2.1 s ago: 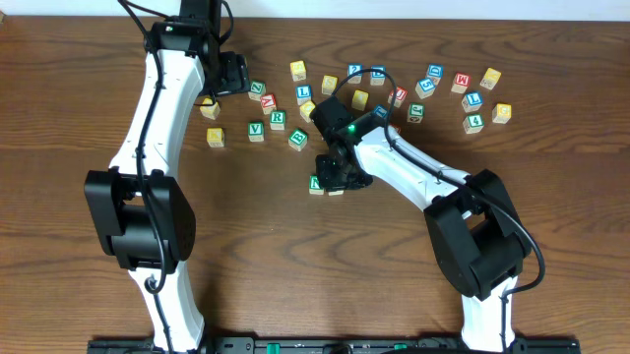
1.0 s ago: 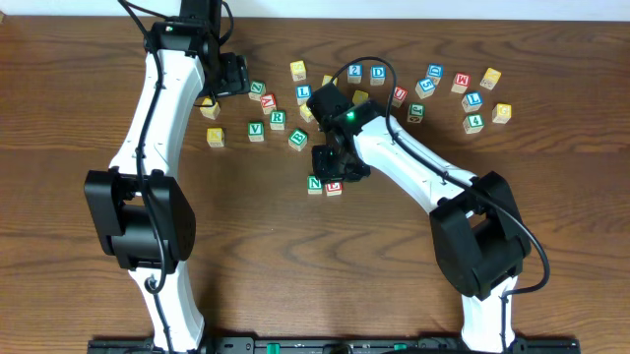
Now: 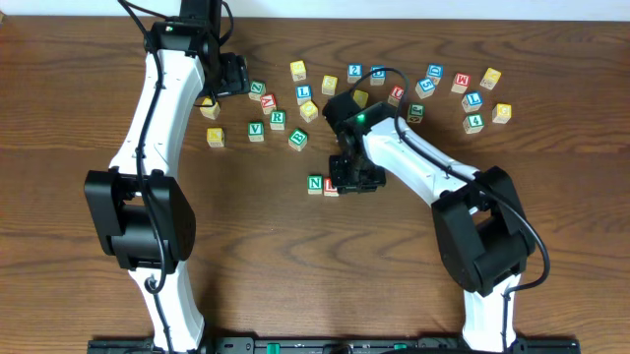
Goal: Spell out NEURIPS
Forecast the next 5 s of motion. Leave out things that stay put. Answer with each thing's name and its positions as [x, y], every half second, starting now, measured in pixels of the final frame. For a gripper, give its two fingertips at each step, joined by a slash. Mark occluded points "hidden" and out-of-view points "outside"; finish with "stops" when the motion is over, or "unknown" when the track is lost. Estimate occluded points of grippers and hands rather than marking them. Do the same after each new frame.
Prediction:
red U block: hidden hidden hidden [356, 139] [356, 139] [357, 139] [361, 148] [362, 168] [354, 181] [349, 184] [348, 185]
robot's right gripper: [343, 191]/[355, 191] [341, 187]/[353, 187] [355, 124]/[370, 125] [354, 129]/[372, 131] [350, 125]/[368, 127] [352, 135]/[363, 136] [358, 144]/[368, 145] [355, 166]/[363, 166] [348, 179]/[357, 178] [342, 182]/[354, 180] [341, 182]/[355, 180]

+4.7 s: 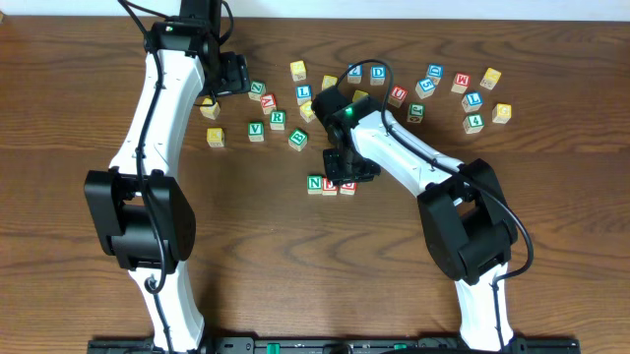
robot's right gripper: [341, 182]/[355, 180] [342, 182]/[356, 181] [346, 168]/[360, 168] [352, 172]/[358, 171] [349, 174]/[354, 174] [358, 171]/[364, 171] [365, 189]/[374, 188] [360, 195]/[370, 194] [351, 202]/[358, 200] stops

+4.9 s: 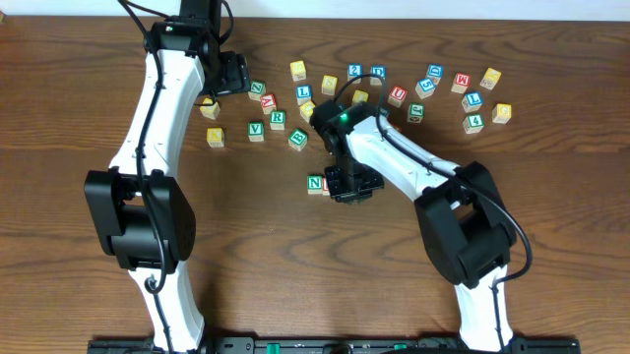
robot's right gripper: [351, 202]/[356, 201] [355, 180]/[364, 179] [351, 173]/[359, 172] [342, 173]/[351, 171] [344, 168]/[354, 165] [365, 175]/[375, 174] [361, 188]/[371, 188] [353, 192]/[363, 192] [354, 161]/[363, 161] [317, 137]/[323, 136] [307, 157]/[307, 157]

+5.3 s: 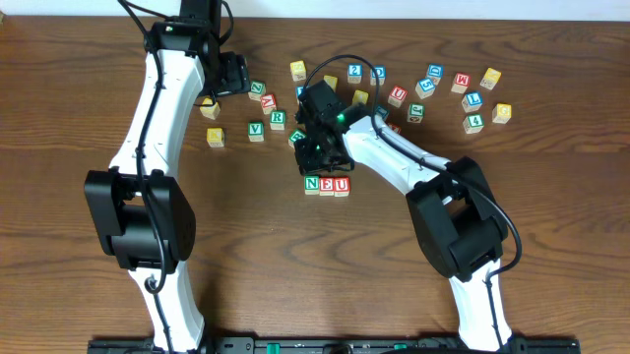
robot's left gripper: [203, 91]/[243, 85] [203, 91]/[243, 85] [203, 91]/[243, 85] [203, 91]/[243, 85] [203, 91]/[243, 84] [196, 86]/[235, 79] [150, 94]/[190, 83] stops
robot's right gripper: [306, 166]/[306, 166] [308, 171]/[308, 171] [309, 173]/[309, 173] [309, 174]/[309, 174] [306, 167]/[306, 167] [290, 171]/[290, 171] [288, 179]/[289, 179] [299, 185]/[300, 184] [300, 184]/[302, 184] [301, 163]/[301, 163] [336, 135]/[336, 135]

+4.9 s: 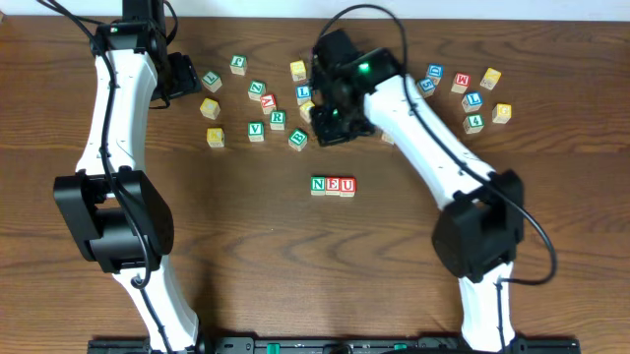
robot's right gripper: [325, 140]/[325, 140] [364, 148]/[364, 148] [355, 177]/[355, 177] [348, 192]/[348, 192] [347, 196]/[347, 196] [348, 198]/[348, 198] [348, 198]/[348, 198] [347, 201]/[348, 201] [347, 200]/[348, 200] [347, 199]/[347, 199] [365, 167]/[367, 167]

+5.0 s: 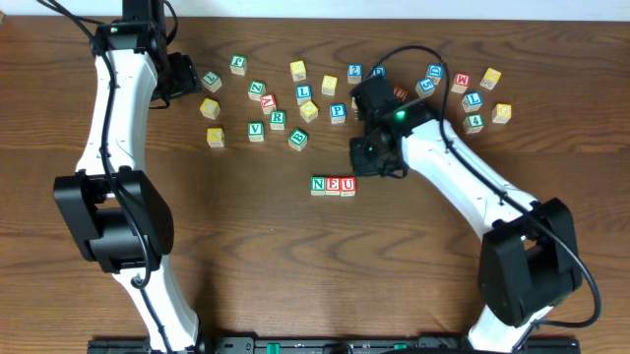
robot's right gripper: [365, 167]/[367, 167] [370, 181]/[373, 181] [366, 187]/[370, 187] [361, 190]/[367, 190] [359, 189]/[363, 189] [357, 188]/[361, 188] [357, 188]/[361, 188] [361, 178]/[367, 178] [349, 134]/[386, 134] [357, 112]/[395, 114] [357, 101]/[395, 101]

